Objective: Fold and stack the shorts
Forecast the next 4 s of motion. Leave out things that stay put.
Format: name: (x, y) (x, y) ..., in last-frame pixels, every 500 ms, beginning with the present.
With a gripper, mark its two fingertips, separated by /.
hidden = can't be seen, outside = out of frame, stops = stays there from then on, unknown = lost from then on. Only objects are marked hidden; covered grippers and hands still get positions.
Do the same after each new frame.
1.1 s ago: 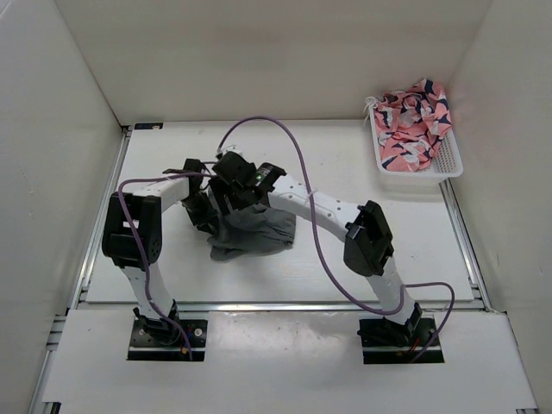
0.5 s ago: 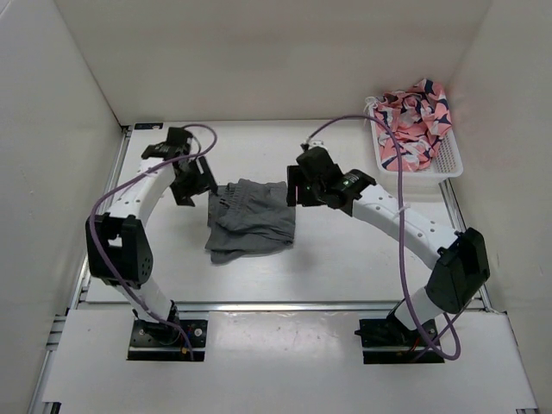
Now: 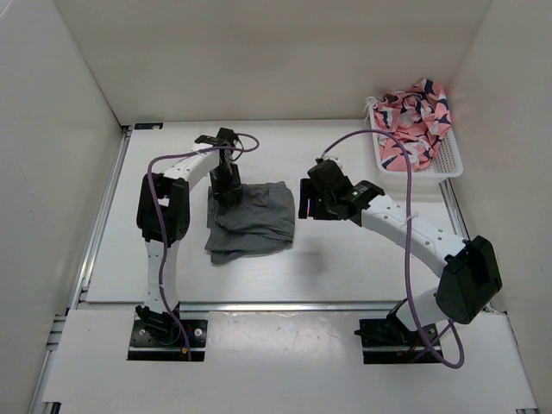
gray shorts: (251, 221) (251, 221) (251, 221) (251, 221) (244, 224) (241, 225) (249, 224) (263, 224) (267, 224)
robot's left gripper: (227, 204)/(238, 202) (220, 191)/(221, 190) (215, 222)/(234, 217) (226, 215)/(226, 215) (208, 227)/(211, 226) (193, 228)/(218, 218) (216, 223)/(217, 223) (242, 217)/(244, 216) (217, 209)/(242, 203)
robot's right gripper: (300, 213)/(321, 214) (300, 212)/(323, 213) (284, 213)/(308, 218) (285, 218)/(285, 218) (273, 211)/(285, 213) (270, 216)/(293, 217) (275, 225)/(275, 225) (302, 227)/(304, 227) (307, 213)/(335, 217)

